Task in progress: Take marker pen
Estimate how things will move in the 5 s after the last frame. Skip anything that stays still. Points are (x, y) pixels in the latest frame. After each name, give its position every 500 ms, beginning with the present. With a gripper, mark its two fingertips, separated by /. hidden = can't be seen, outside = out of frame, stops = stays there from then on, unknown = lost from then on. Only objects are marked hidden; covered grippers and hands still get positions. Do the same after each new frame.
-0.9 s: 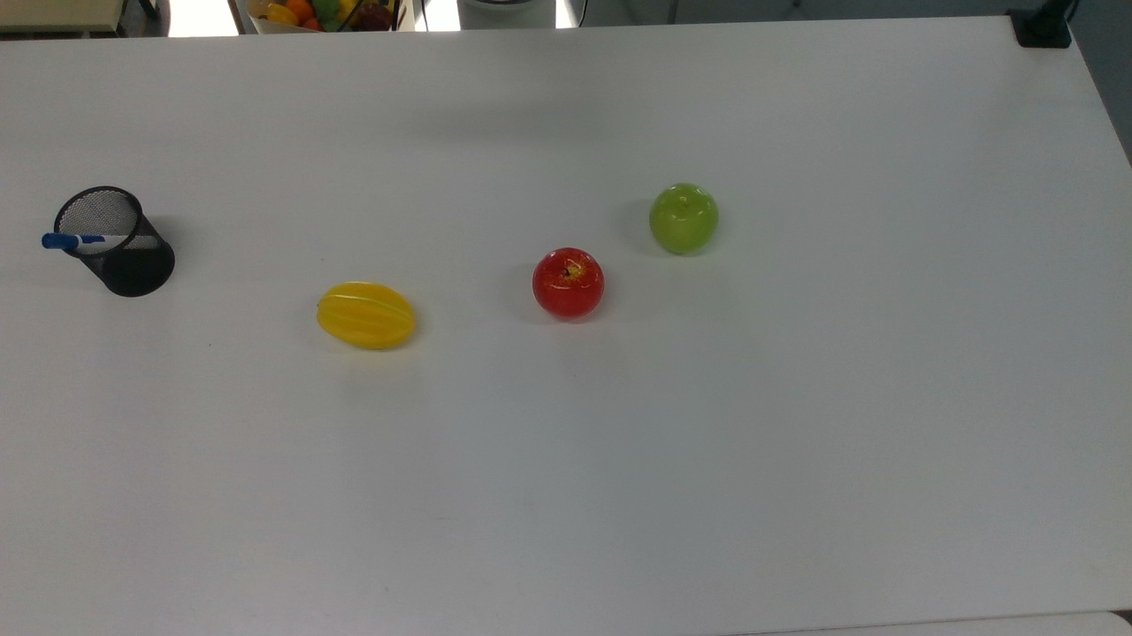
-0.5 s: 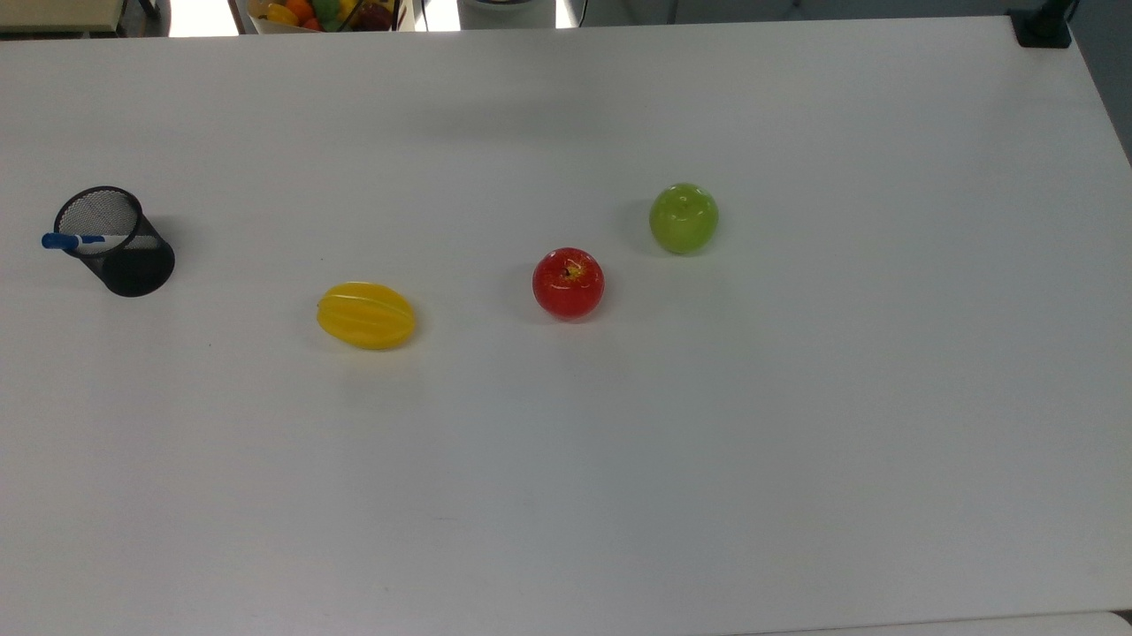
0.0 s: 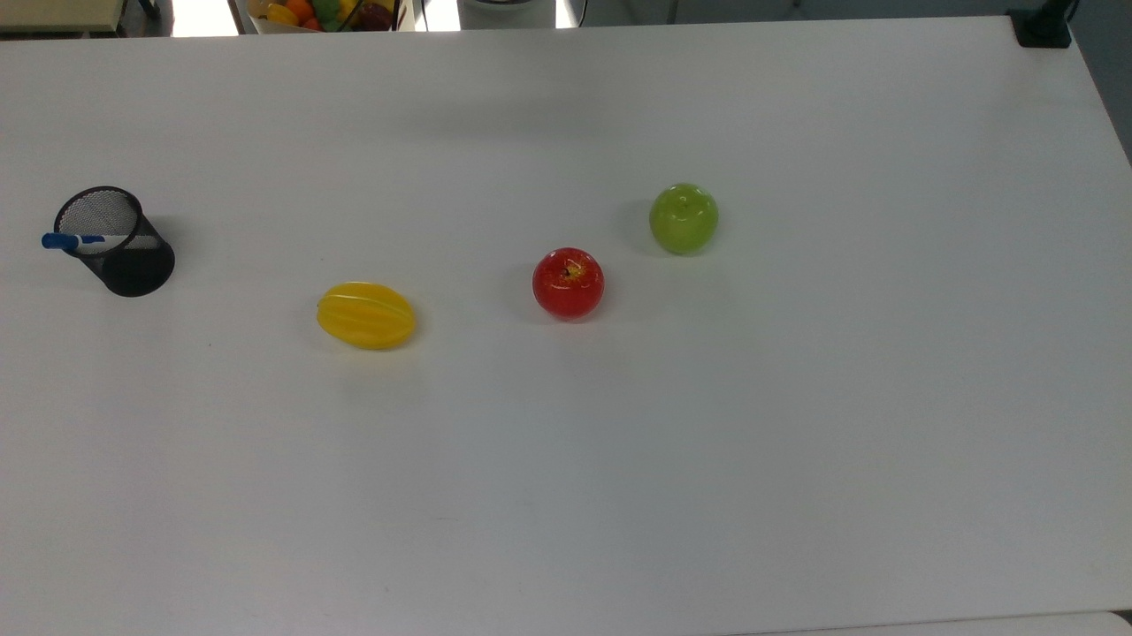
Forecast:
gripper: outside outside (147, 41)/(237, 61) (67, 134)/(143, 166) (22, 173)/(74, 206) (6, 198)/(42, 230) (17, 208)/(52, 237) (35, 225)/(72, 252) (43, 235)/(65, 249) (48, 239)/(59, 245) (46, 239)/(56, 245)

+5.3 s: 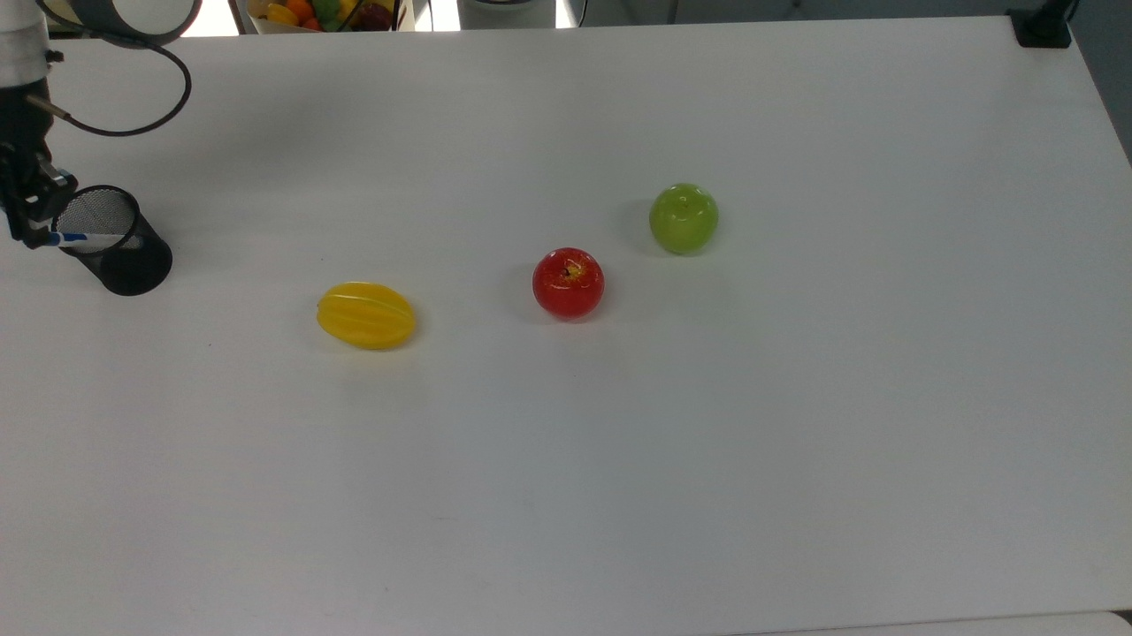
blue and white marker pen: (85, 240) (33, 207) (81, 187) (241, 146) (373, 138) (427, 163) (446, 178) (454, 182) (458, 184) stops
gripper: (27, 236)/(39, 242) outside (13, 171)/(28, 175) (213, 148)/(229, 149) (368, 167)/(383, 166) (419, 207)/(433, 206) (448, 223)/(461, 221) (453, 219)/(470, 217) (434, 219)/(487, 214) (377, 186)/(460, 191) (329, 72)/(421, 78)

